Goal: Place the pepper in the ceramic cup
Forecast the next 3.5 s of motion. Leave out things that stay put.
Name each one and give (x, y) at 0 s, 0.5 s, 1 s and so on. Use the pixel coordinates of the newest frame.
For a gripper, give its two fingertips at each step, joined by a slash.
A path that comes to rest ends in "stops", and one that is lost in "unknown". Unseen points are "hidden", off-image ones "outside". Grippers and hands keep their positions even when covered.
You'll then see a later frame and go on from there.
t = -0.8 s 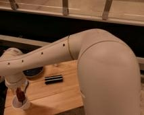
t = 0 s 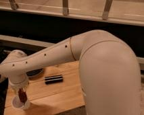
dried red pepper: (22, 96) (23, 96) (24, 96) (25, 96) (23, 97) (20, 99) (18, 101) (19, 101)
robot's right gripper: (19, 93)/(25, 91) (23, 92)/(24, 91) (24, 92)/(25, 91) (24, 93)/(26, 92) (24, 94)/(27, 92) (7, 101)/(23, 92) (13, 99)/(25, 92) (17, 98)/(19, 97)

